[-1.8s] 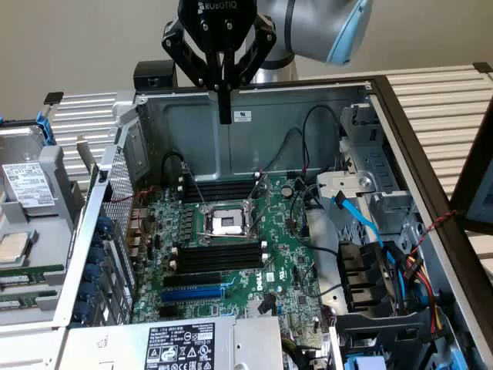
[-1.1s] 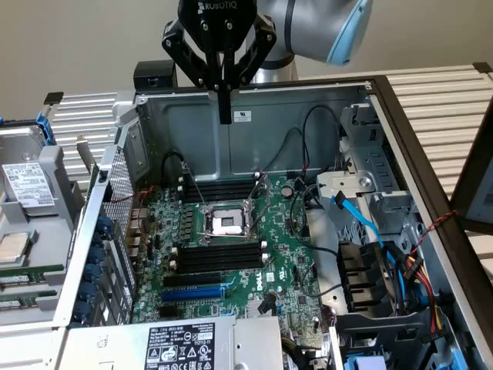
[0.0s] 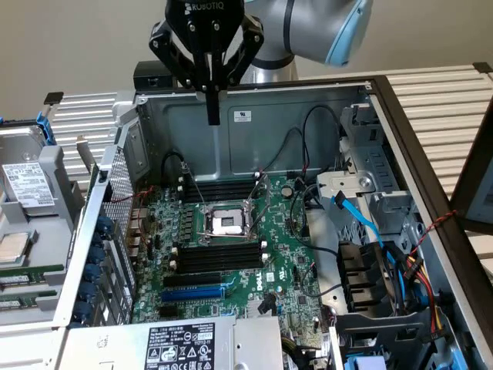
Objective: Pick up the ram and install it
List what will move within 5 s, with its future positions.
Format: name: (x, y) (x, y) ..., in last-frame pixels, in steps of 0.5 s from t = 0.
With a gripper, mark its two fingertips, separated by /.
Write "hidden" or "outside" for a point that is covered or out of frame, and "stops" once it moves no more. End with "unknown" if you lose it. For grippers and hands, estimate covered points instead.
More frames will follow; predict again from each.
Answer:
black two-finger gripper: (211, 125)/(217, 124) (193, 127)/(200, 126) (175, 128)/(182, 128) (157, 130)/(163, 129) (140, 134)/(146, 133) (122, 137)/(129, 136) (105, 139)/(112, 138) (88, 141)/(95, 140) (71, 144)/(78, 143) (54, 147)/(60, 146) (36, 151)/(43, 150)

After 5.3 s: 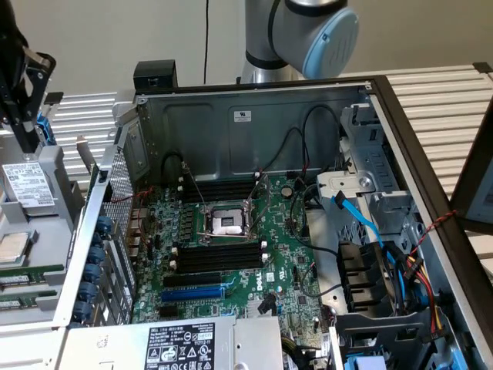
black two-finger gripper: (26, 153)/(33, 152) (11, 158)/(18, 157) outside outside outside outside outside outside outside outside outside

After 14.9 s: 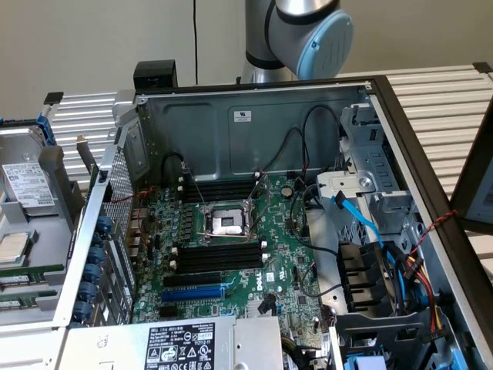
black two-finger gripper: outside outside outside (0, 214)/(2, 193) (0, 221)/(3, 200) (0, 231)/(5, 208) (0, 240)/(5, 217) (0, 252)/(5, 229) (0, 266)/(4, 243) (0, 281)/(4, 259) (3, 287)/(10, 265)

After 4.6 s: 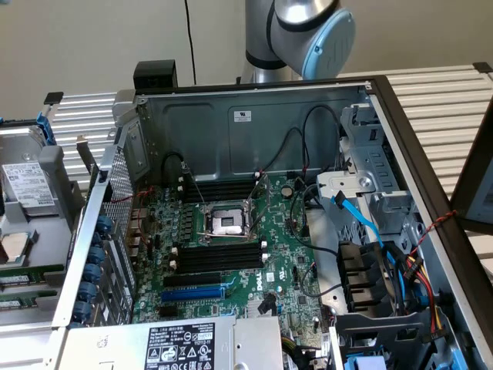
black two-finger gripper: (0, 284)/(4, 262) (4, 288)/(12, 266) (8, 291)/(19, 270) (14, 292)/(25, 271) (18, 292)/(30, 272) (19, 297)/(30, 276) (21, 302)/(30, 282) (22, 303)/(31, 284) (23, 304)/(31, 287) (25, 306)/(30, 293) (26, 307)/(30, 297)

